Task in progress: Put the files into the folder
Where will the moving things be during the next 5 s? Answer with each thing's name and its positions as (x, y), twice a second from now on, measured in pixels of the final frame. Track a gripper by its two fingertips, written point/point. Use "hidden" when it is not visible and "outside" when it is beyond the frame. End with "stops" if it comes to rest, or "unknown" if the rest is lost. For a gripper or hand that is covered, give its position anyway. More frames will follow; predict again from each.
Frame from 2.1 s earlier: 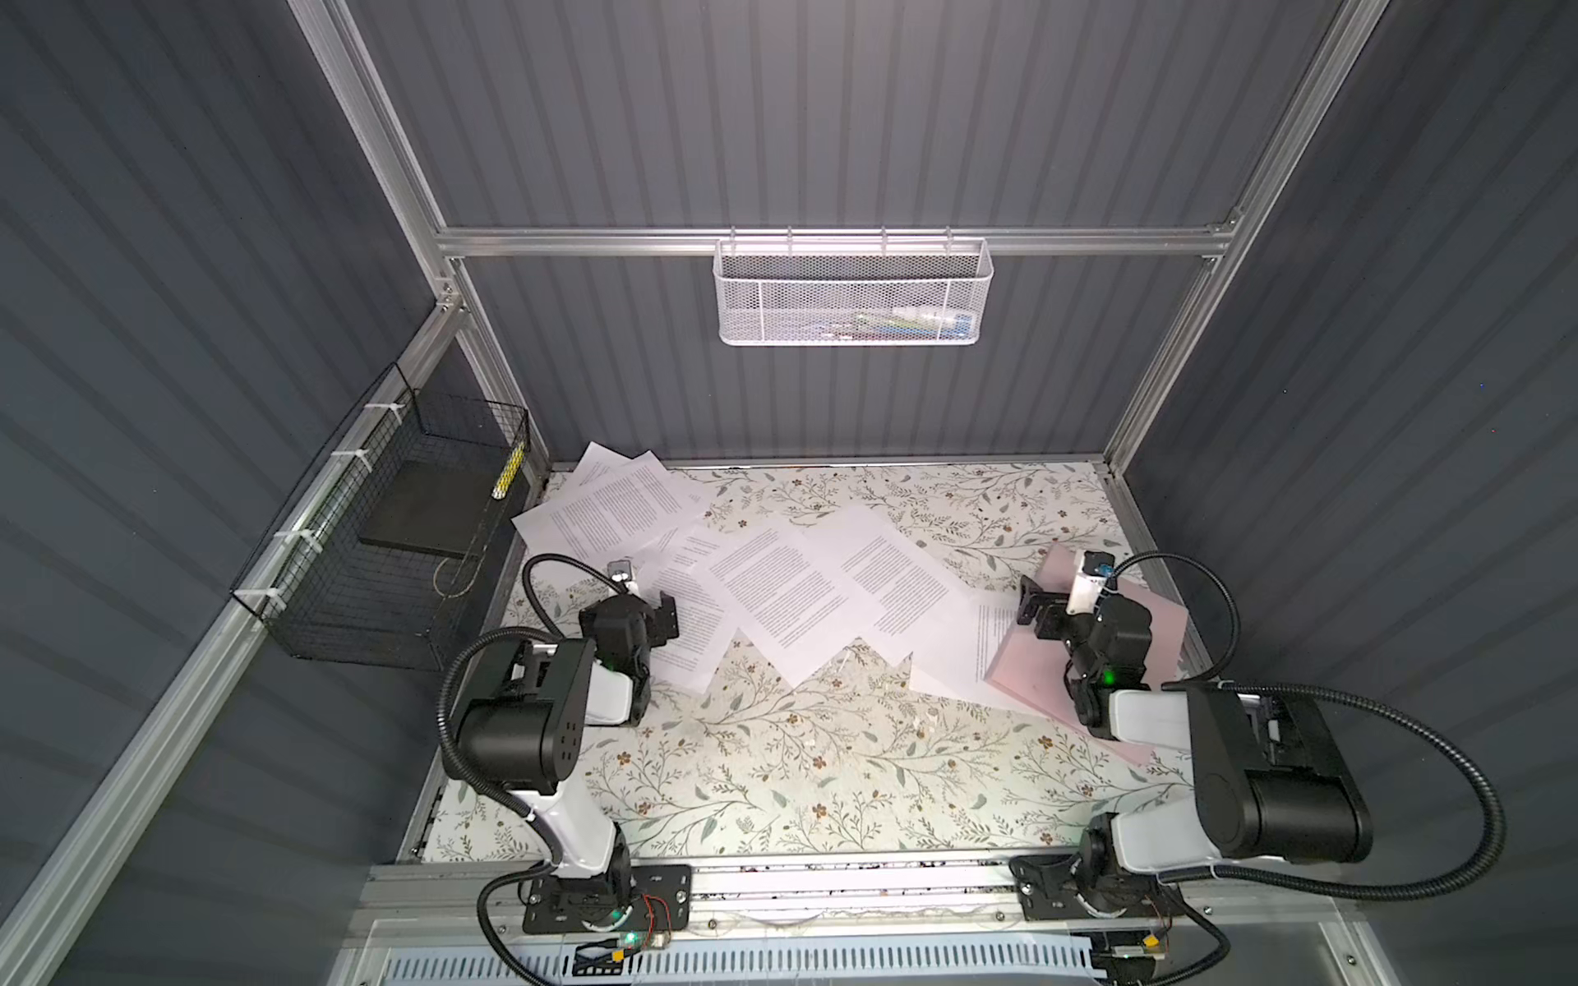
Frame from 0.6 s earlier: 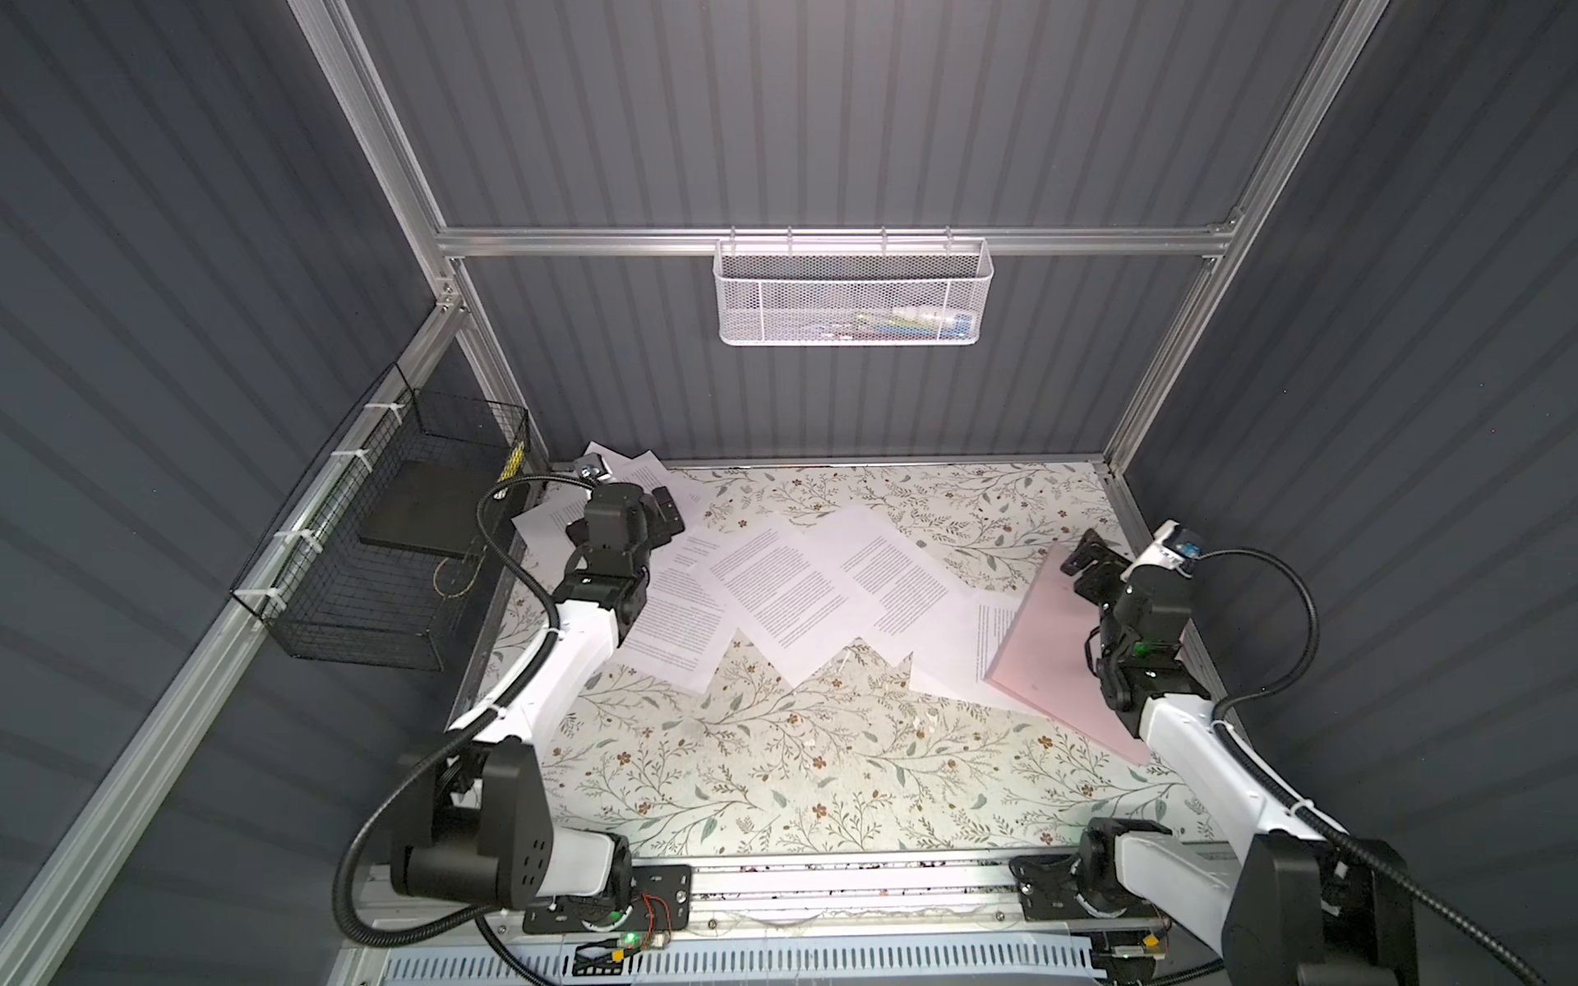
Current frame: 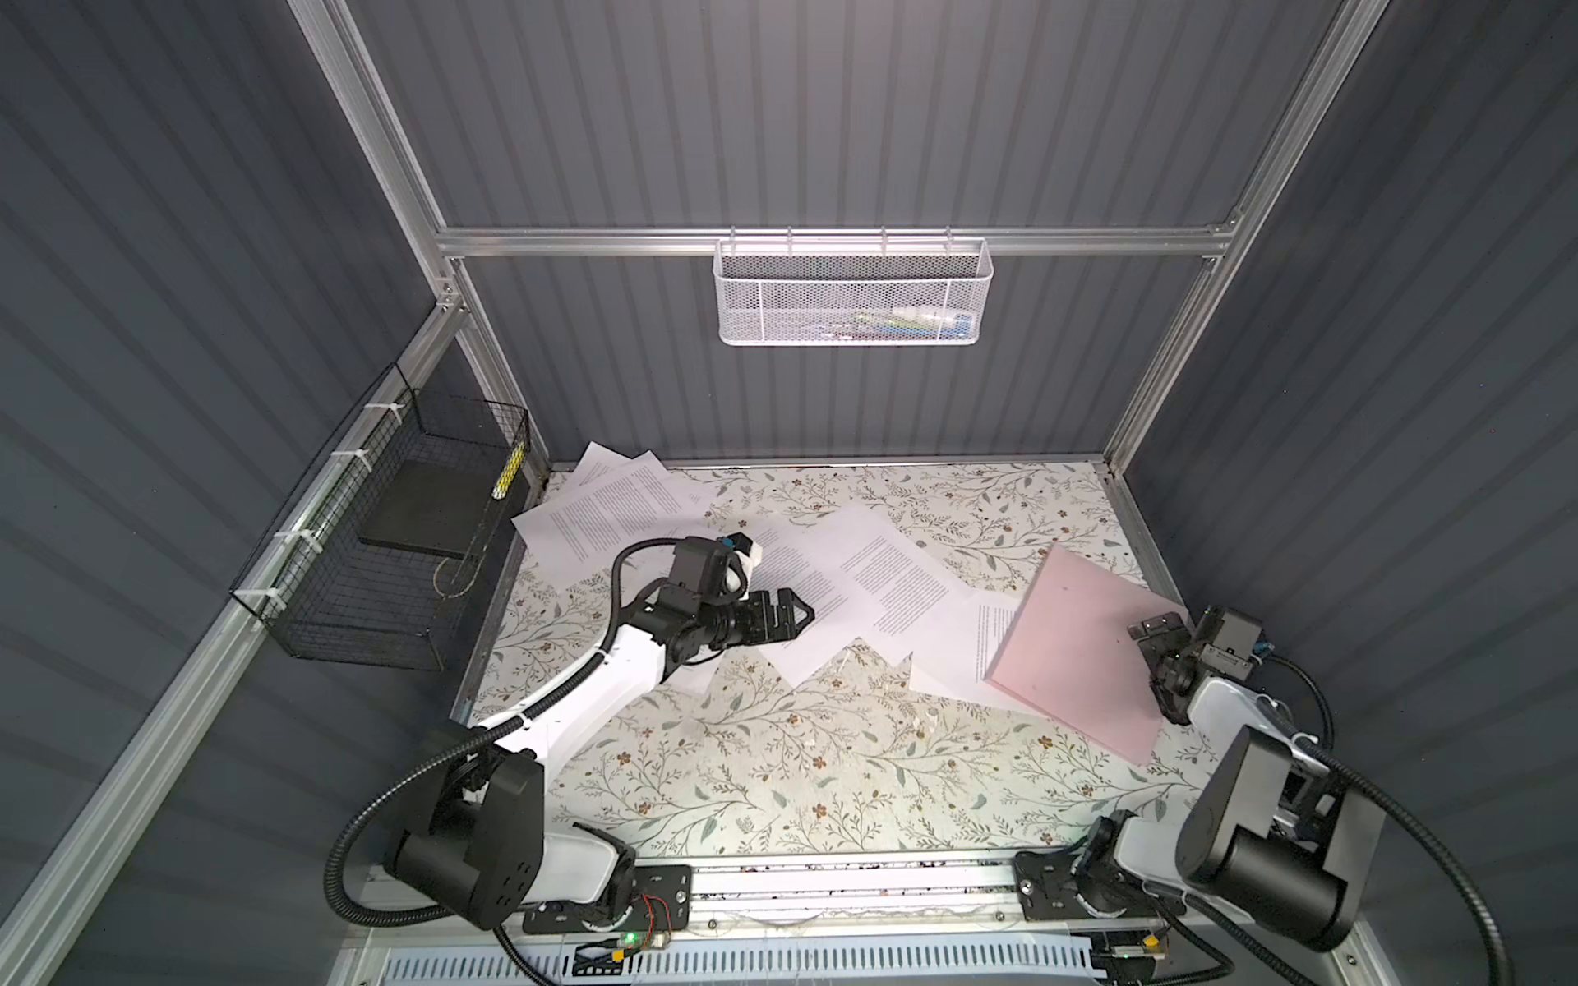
pink folder: (1082, 651) (1082, 651) (1054, 630) (1035, 615) (1021, 604) (1021, 599) (1043, 613) (1039, 608) (1017, 615) (1009, 636) (984, 640)
printed white sheet: (991, 651) (991, 651) (991, 651) (991, 651) (991, 651) (991, 651) (973, 647) stops
robot's left gripper: (763, 622)/(811, 614) (796, 614)/(844, 608) (857, 600)/(903, 598) (908, 587)/(949, 591) (933, 606)/(974, 613) (934, 606)/(975, 612) (924, 601)/(965, 602) (901, 562)/(939, 554) (870, 509)/(918, 506) (831, 584)/(882, 580) (814, 549)/(863, 542)
robot's right gripper: (1145, 630)/(1171, 689) (1156, 654)/(1180, 715) (1128, 618)/(1149, 673) (1057, 594)/(1080, 640) (1053, 581)/(1068, 626) (1054, 568)/(1068, 594) (1071, 583)/(1071, 584) (1059, 565)/(1060, 565) (1025, 585)/(1026, 585) (970, 578)/(1002, 580) (857, 562)/(890, 564)

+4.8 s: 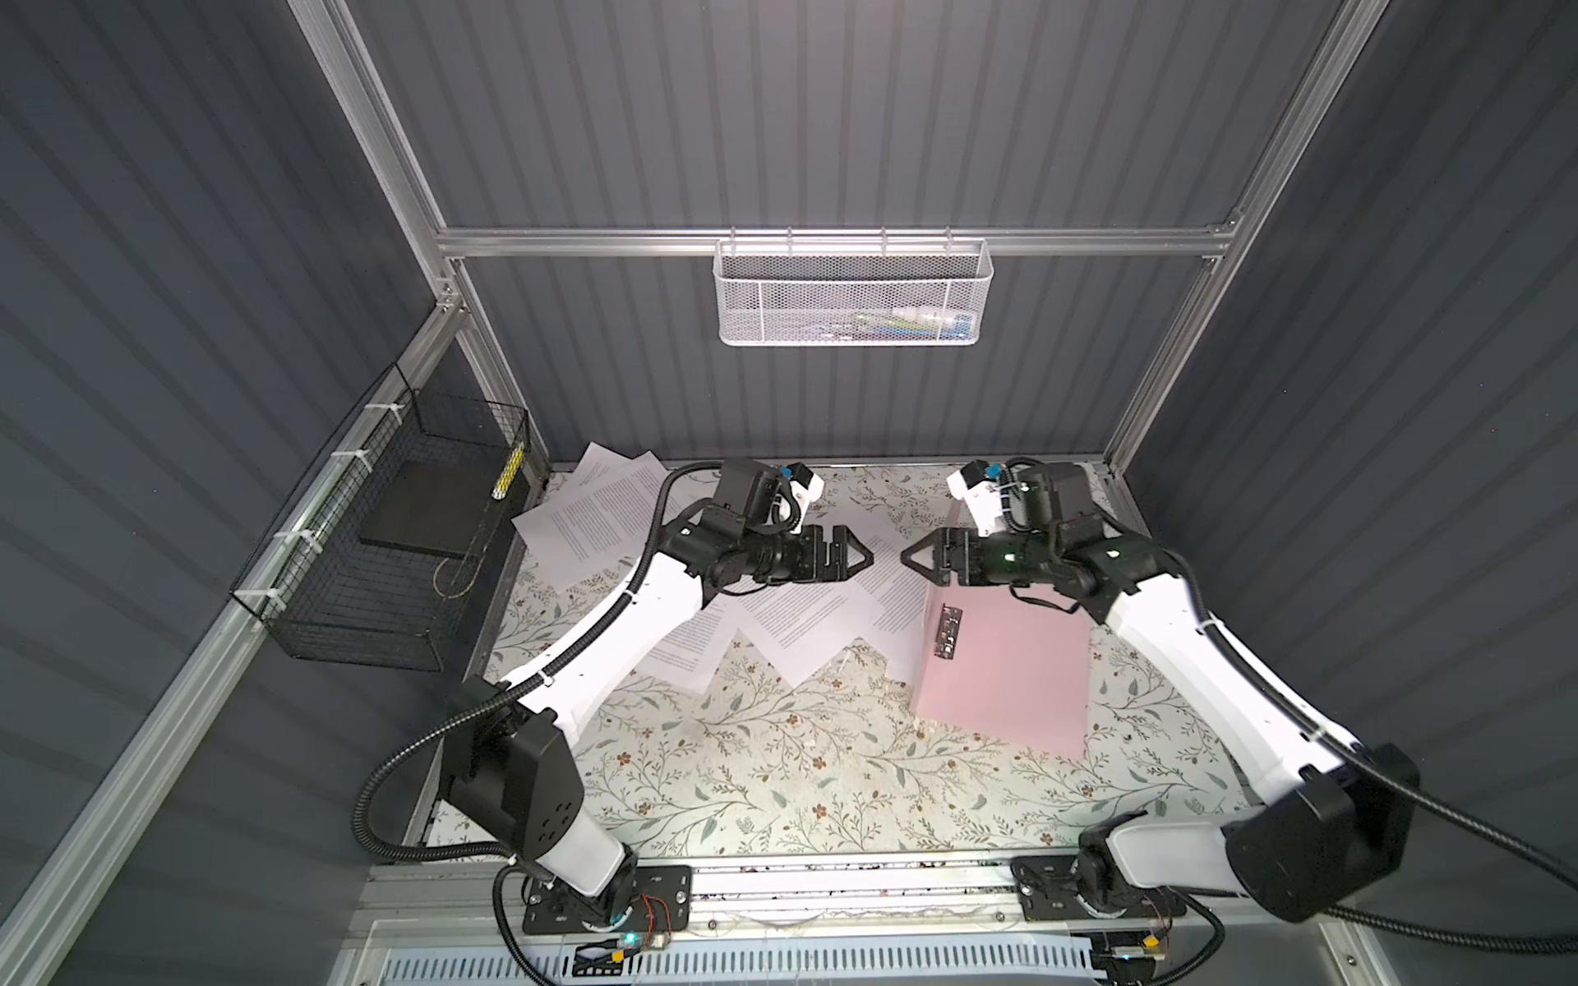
pink folder: (994, 646) (969, 631) (969, 619) (946, 623) (920, 637) (907, 656) stops
printed white sheet: (964, 641) hidden hidden hidden (1033, 658) stops
robot's left gripper: (819, 562)/(869, 557) (822, 557)/(869, 551) (844, 565)/(885, 556) (875, 566)/(875, 565) (828, 593)/(829, 593) (776, 652)/(777, 652) stops
robot's right gripper: (901, 557)/(934, 558) (858, 566)/(889, 572) (869, 591)/(896, 603) (903, 593)/(928, 609) (943, 613)/(971, 639) (940, 637)/(952, 648) (912, 655)/(917, 660) (908, 671)/(913, 675) stops

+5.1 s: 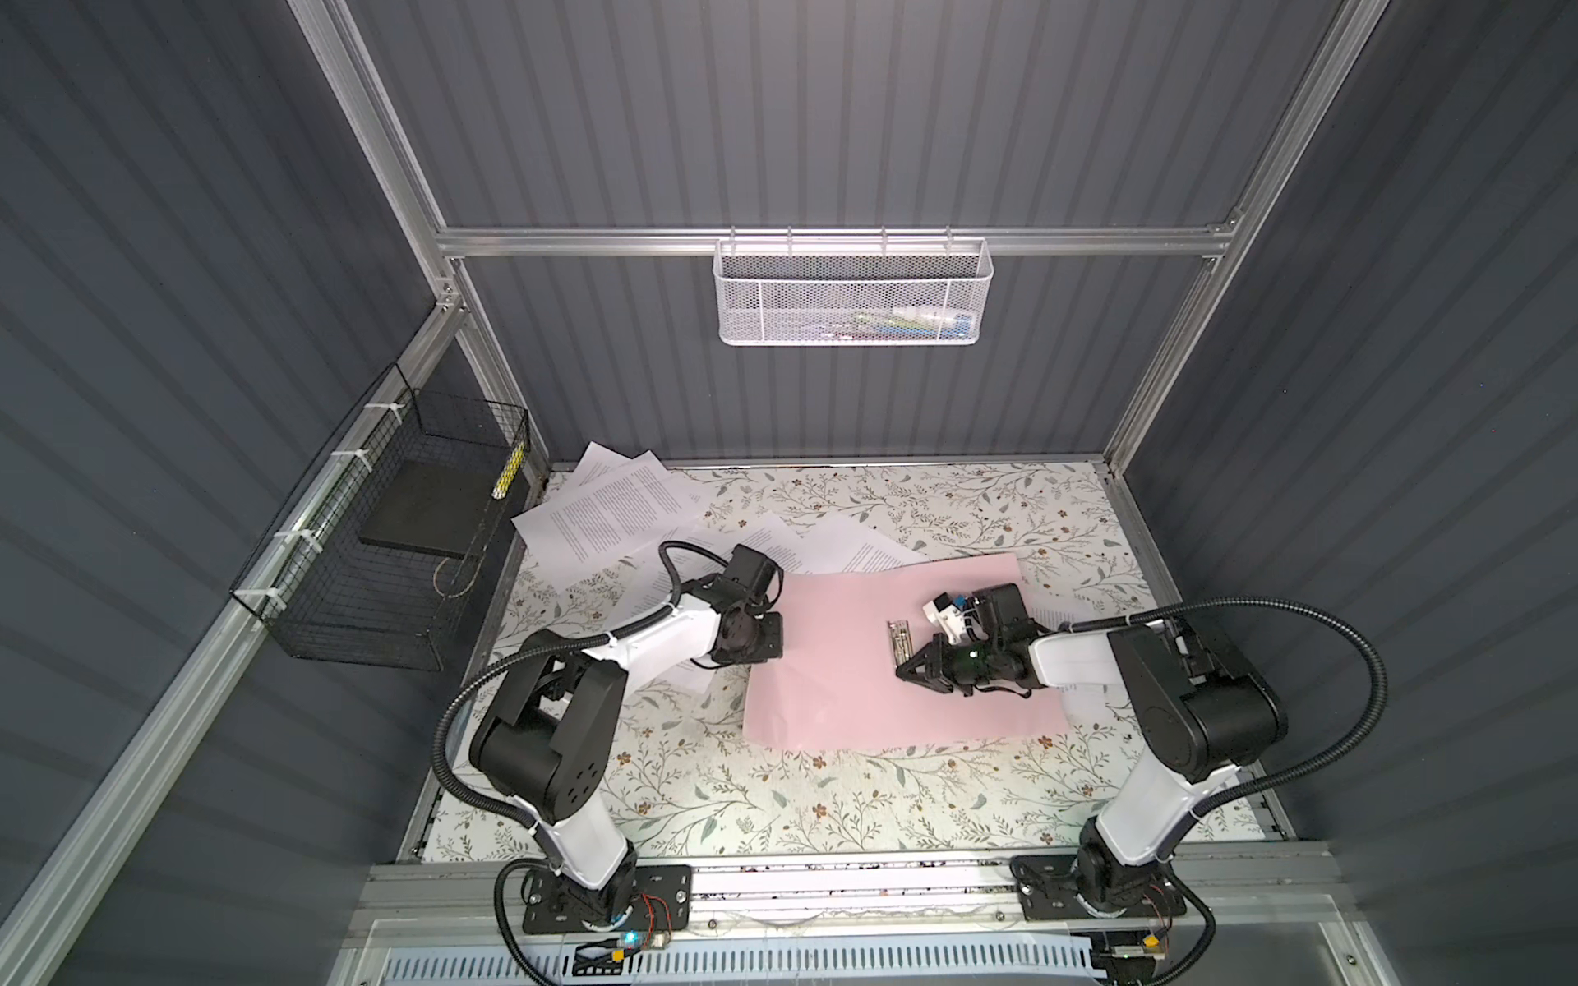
robot's left gripper: (762, 649)/(763, 649) (753, 646)/(753, 645) (753, 644)/(754, 644) (748, 644)/(748, 643) (737, 640)/(753, 639) (679, 603)/(725, 597) (856, 587)/(907, 604) (950, 627)/(994, 641) stops
robot's right gripper: (899, 675)/(900, 675) (892, 669)/(893, 669) (896, 660)/(896, 661) (886, 629)/(898, 638) (893, 643)/(913, 656) (910, 642)/(937, 657) (983, 608)/(1021, 640) (1059, 594)/(1093, 639) (1078, 595)/(1112, 643) (1084, 649)/(1108, 705) (1066, 624)/(1082, 678)

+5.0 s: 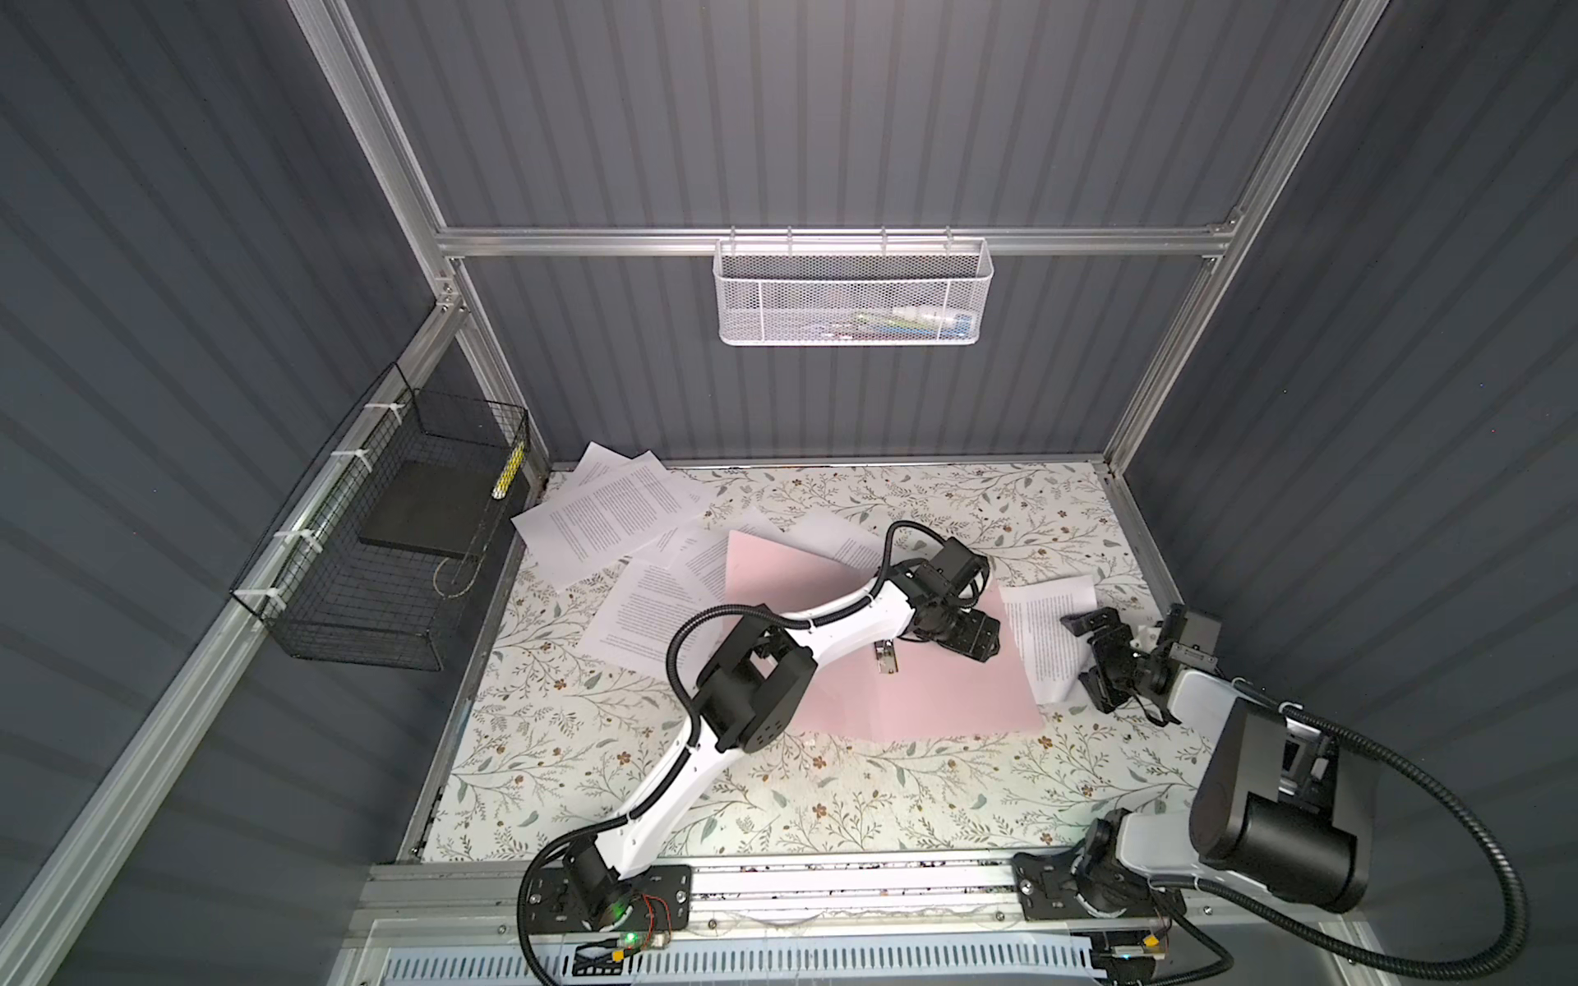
printed white sheet: (1033, 646) (1033, 646) (1033, 648) (1037, 650) (1099, 599) (1079, 537) (896, 514) (840, 551) (835, 569) (830, 587) (822, 600)
robot's left gripper: (958, 637)/(998, 652) (959, 638)/(999, 653) (960, 639)/(1000, 653) (961, 641)/(1002, 654) (970, 590)/(1017, 601) (772, 581)/(831, 585) (692, 615)/(750, 601) (680, 647)/(739, 631) (679, 663)/(738, 647) stops
robot's right gripper: (1062, 623)/(1079, 677) (1035, 637)/(1043, 689) (1042, 637)/(1050, 684) (1046, 670)/(1046, 672) (1117, 602)/(1118, 603) (1104, 496)/(1105, 496) (874, 506)/(875, 506) (866, 551)/(867, 551) (854, 552)/(855, 552) (856, 559)/(857, 558) (843, 575)/(843, 574)

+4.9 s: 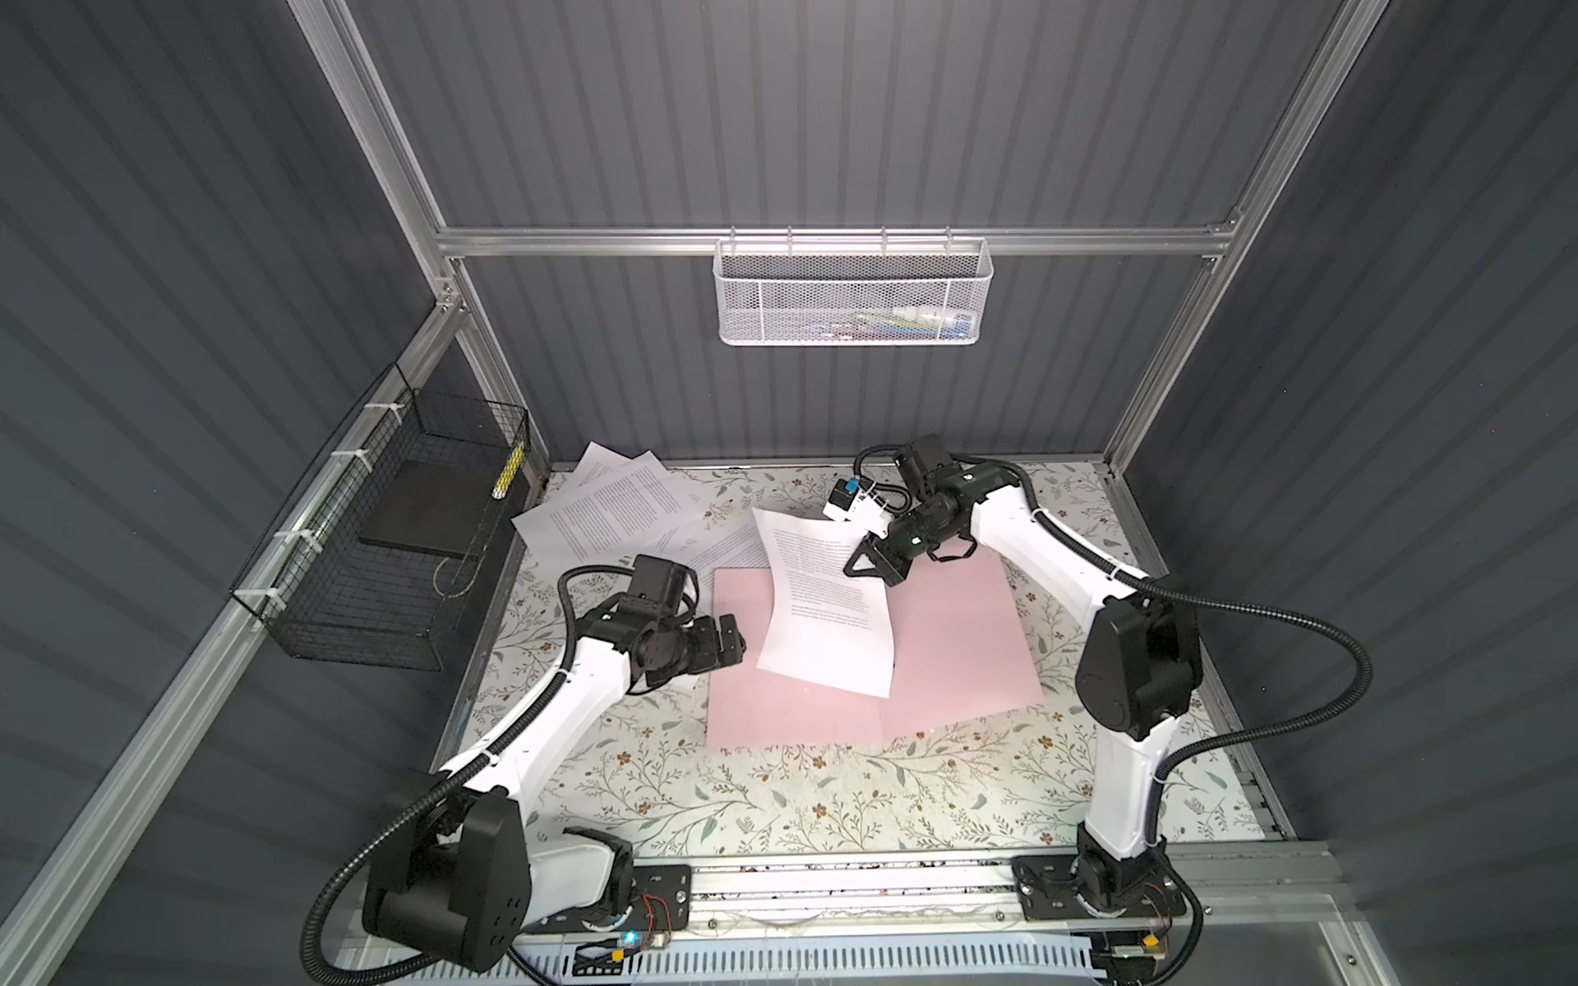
printed white sheet: (826, 601) (809, 594) (801, 609) (794, 619) (812, 635) (803, 637) stops
robot's right gripper: (845, 573)/(845, 572) (832, 568)/(832, 568) (820, 583)/(820, 582) (807, 592)/(808, 592) (834, 601)/(834, 601) (824, 605)/(825, 605) (806, 610)/(806, 610) (793, 613)/(794, 612) (817, 608)/(830, 608) (825, 606)/(838, 610) (829, 625)/(840, 630)

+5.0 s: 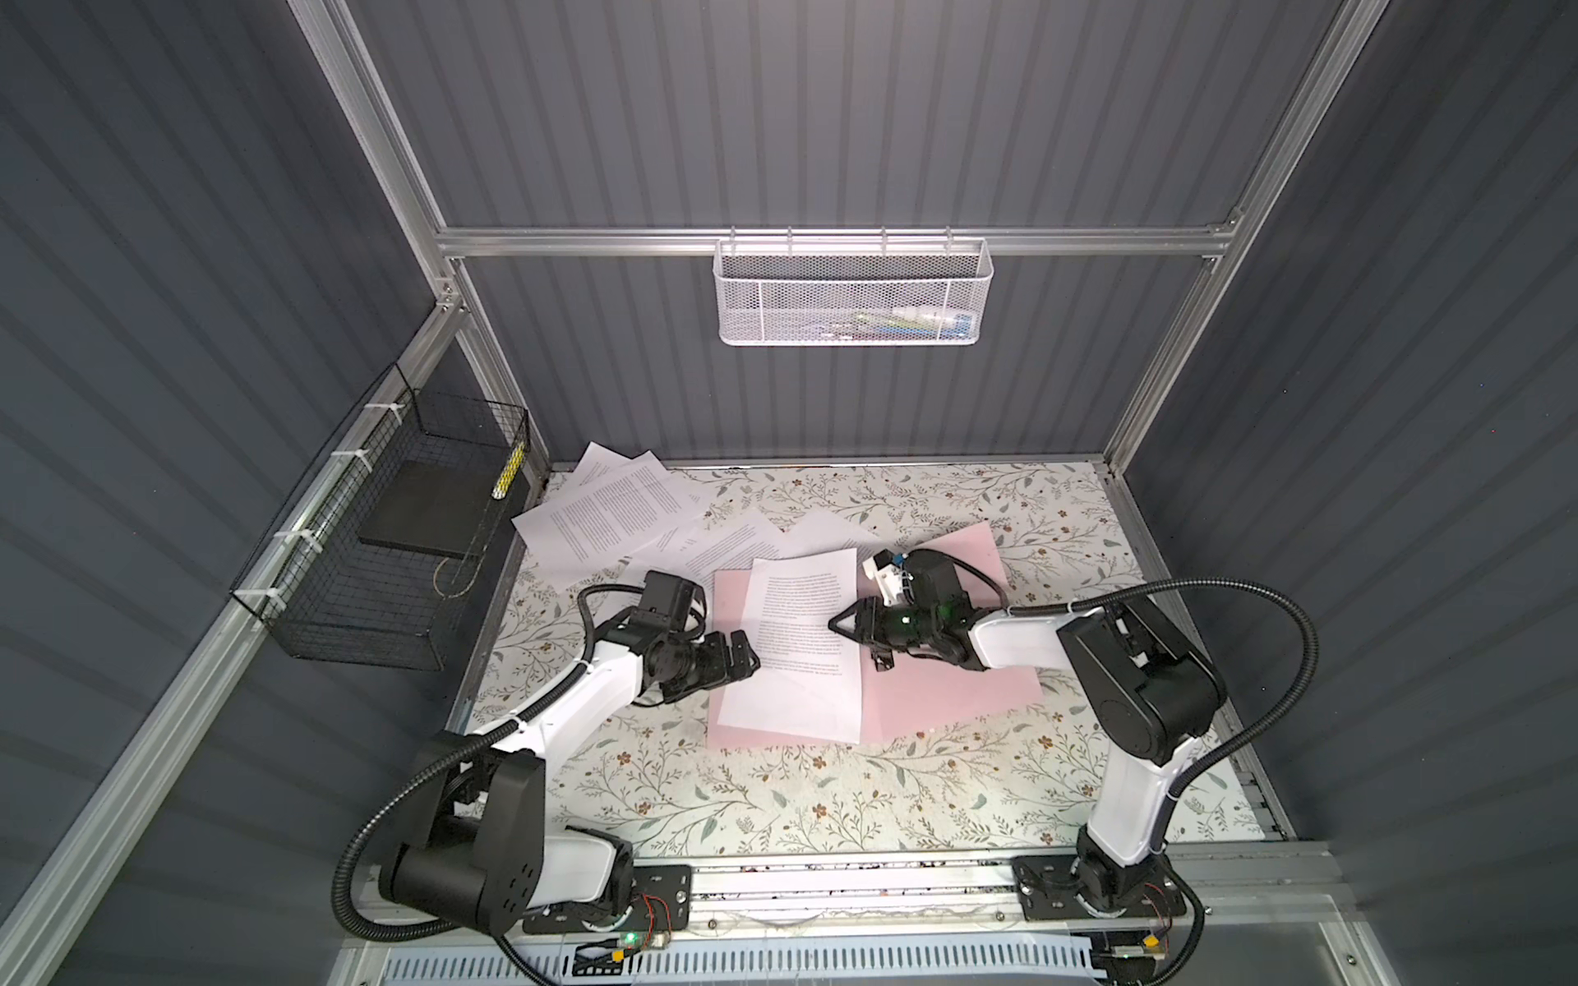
robot's left gripper: (705, 682)/(758, 664) (699, 687)/(751, 666) (705, 688)/(756, 666) (708, 684)/(759, 662) (711, 676)/(761, 655) (725, 651)/(763, 630) (731, 618)/(758, 598) (731, 608)/(756, 587) stops

